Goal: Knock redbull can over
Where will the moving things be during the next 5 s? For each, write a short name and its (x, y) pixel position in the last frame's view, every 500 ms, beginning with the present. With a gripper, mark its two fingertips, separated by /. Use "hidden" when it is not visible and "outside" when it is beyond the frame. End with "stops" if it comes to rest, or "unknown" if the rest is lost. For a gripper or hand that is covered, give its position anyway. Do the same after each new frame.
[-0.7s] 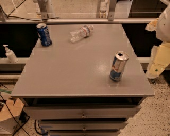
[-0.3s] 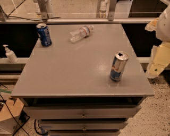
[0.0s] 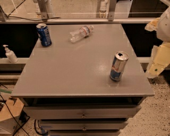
silver and blue Red Bull can: (119, 66) (119, 66) (119, 66) (119, 66) (119, 66) (119, 66) (118, 66) (117, 61) (116, 57) (108, 59) (101, 64)
robot gripper with yellow fingers: (149, 76)/(146, 28) (143, 76)/(140, 29) (136, 78)/(134, 33) (128, 80)/(128, 38) (121, 81)/(122, 43) (116, 79)/(117, 48) (112, 73)/(114, 54) (110, 67)/(112, 52) (108, 62)/(110, 49) (101, 65)/(103, 53) (97, 73)/(99, 61)

